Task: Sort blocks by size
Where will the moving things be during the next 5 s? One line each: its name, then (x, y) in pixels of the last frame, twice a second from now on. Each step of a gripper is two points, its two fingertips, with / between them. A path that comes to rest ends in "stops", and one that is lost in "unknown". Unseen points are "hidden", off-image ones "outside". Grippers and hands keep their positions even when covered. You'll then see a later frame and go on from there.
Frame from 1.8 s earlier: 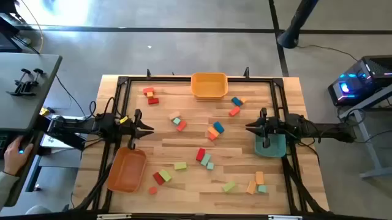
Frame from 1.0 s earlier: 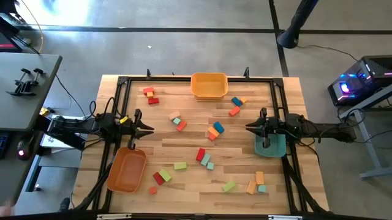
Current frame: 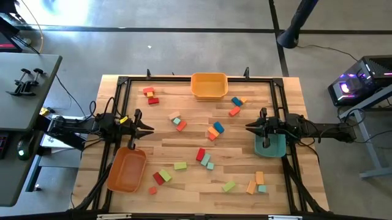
small coral cube: (212, 137) (212, 137) (212, 137) (212, 137) (212, 137) (211, 137) (208, 140) (205, 143) stops
robot's left gripper: (154, 130)/(154, 132) (154, 130)/(154, 132) (150, 119)/(150, 120) (147, 108)/(147, 109) (150, 110)/(150, 111) (148, 107)/(149, 108) (148, 107)/(149, 108) (149, 107)/(149, 108) stops
robot's right gripper: (246, 128)/(246, 126) (250, 120)/(249, 118) (247, 122)/(247, 120) (223, 126)/(226, 119) (213, 123)/(219, 117) (214, 128)/(221, 122) (217, 128)/(220, 125) (233, 124)/(237, 121) (260, 132)/(265, 131) (262, 137)/(269, 135) (266, 131)/(272, 129)

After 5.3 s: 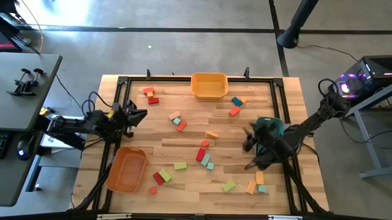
small teal cube: (262, 189) (262, 189) (262, 189) (262, 189) (262, 189) (262, 189) hidden hidden hidden (224, 163) (220, 158)
robot's left gripper: (147, 112)/(147, 114) (155, 117)/(155, 117) (165, 122)/(165, 122) (166, 123)/(166, 123) (166, 123)/(166, 123) (167, 124)/(167, 124) (167, 124)/(167, 124) (167, 124)/(167, 124) (166, 138)/(166, 138) (198, 146)/(198, 147) (216, 145)/(214, 155)
robot's right gripper: (242, 129)/(247, 124) (229, 166)/(229, 158) (258, 192)/(262, 189) (257, 196)/(261, 193) (260, 203)/(264, 199) (264, 195)/(274, 189) (258, 191)/(269, 187) (261, 189)/(267, 186) (250, 195)/(253, 191) (221, 165)/(223, 159) (213, 152)/(213, 147)

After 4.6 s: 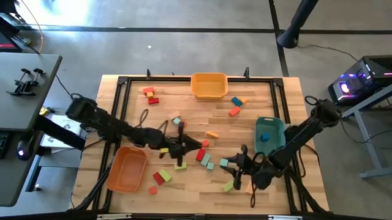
small teal cube: (224, 163) (218, 157) (213, 151) (213, 150) (213, 149) (213, 148) (213, 149) (210, 149) (205, 147) hidden hidden
robot's left gripper: (203, 145)/(203, 148) (218, 145)/(216, 155) (218, 145)/(216, 153) (217, 147)/(217, 150) (217, 145)/(216, 151) (217, 146)/(216, 154) (217, 147)/(216, 152) (216, 151)/(215, 155) (198, 134)/(198, 138) (141, 151)/(143, 155) (127, 163)/(130, 166)
robot's right gripper: (220, 165)/(221, 159) (211, 151)/(211, 146) (209, 156)/(209, 150) (209, 154)/(210, 148) (209, 151)/(210, 146) (209, 151)/(210, 146) (208, 152)/(209, 147) (208, 150)/(209, 140) (217, 145)/(220, 135) (210, 143)/(214, 133) (209, 146)/(212, 136)

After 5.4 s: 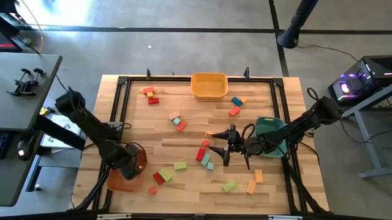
dark red rectangular block: (153, 101) (153, 101) (153, 101) hidden hidden hidden hidden hidden (171, 102) (194, 92) hidden
robot's left gripper: (123, 162)/(127, 167) (128, 163)/(133, 168) (164, 114)/(169, 121) (153, 102)/(160, 106) (153, 101)/(159, 105) (160, 107)/(165, 111) (159, 105)/(163, 111) (158, 102)/(163, 110) (161, 109)/(162, 111) (193, 92)/(194, 95) (207, 88)/(208, 90)
robot's right gripper: (209, 147)/(211, 136) (220, 151)/(221, 139) (219, 150)/(221, 138) (218, 148)/(221, 137) (218, 148)/(220, 136) (218, 148)/(220, 136) (218, 147)/(220, 136) (218, 147)/(220, 136) (219, 149)/(221, 137) (233, 147)/(237, 135) (231, 150)/(234, 138)

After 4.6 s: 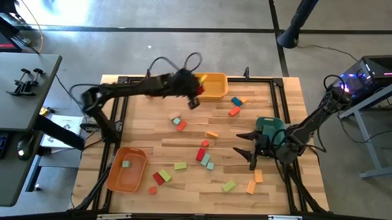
coral rectangular block: (235, 111) (235, 111) (235, 111) (235, 111) (235, 111) hidden (235, 111) (235, 111) (237, 112) (244, 114) (246, 116)
robot's left gripper: (200, 87)/(201, 90) (207, 88)/(208, 90) (204, 84)/(207, 89) (211, 101)/(212, 106) (197, 107)/(198, 112) (187, 86)/(190, 90) (184, 84)/(187, 87) (190, 96)/(192, 100) (194, 106)/(195, 111) (193, 104)/(195, 108) (194, 110)/(195, 114)
robot's right gripper: (234, 147)/(237, 135) (230, 151)/(233, 139) (228, 152)/(232, 141) (225, 154)/(230, 143) (212, 133)/(217, 123) (215, 101)/(221, 93) (215, 92)/(220, 82) (234, 122)/(235, 113) (234, 121)/(231, 111) (233, 115)/(232, 110) (245, 114)/(247, 111)

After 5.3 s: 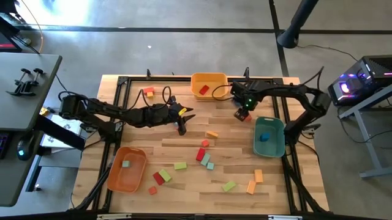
coral rectangular block: (246, 116) (246, 116) hidden (259, 118) (260, 119) hidden hidden hidden hidden hidden hidden
robot's right gripper: (243, 115)/(247, 110) (240, 116)/(244, 112) (237, 109)/(240, 105) (253, 117)/(256, 114) (257, 119)/(261, 117) (257, 122)/(264, 117) (257, 133)/(263, 128) (258, 138)/(263, 133) (261, 137)/(264, 134) (257, 130)/(263, 125) (257, 130)/(264, 125)

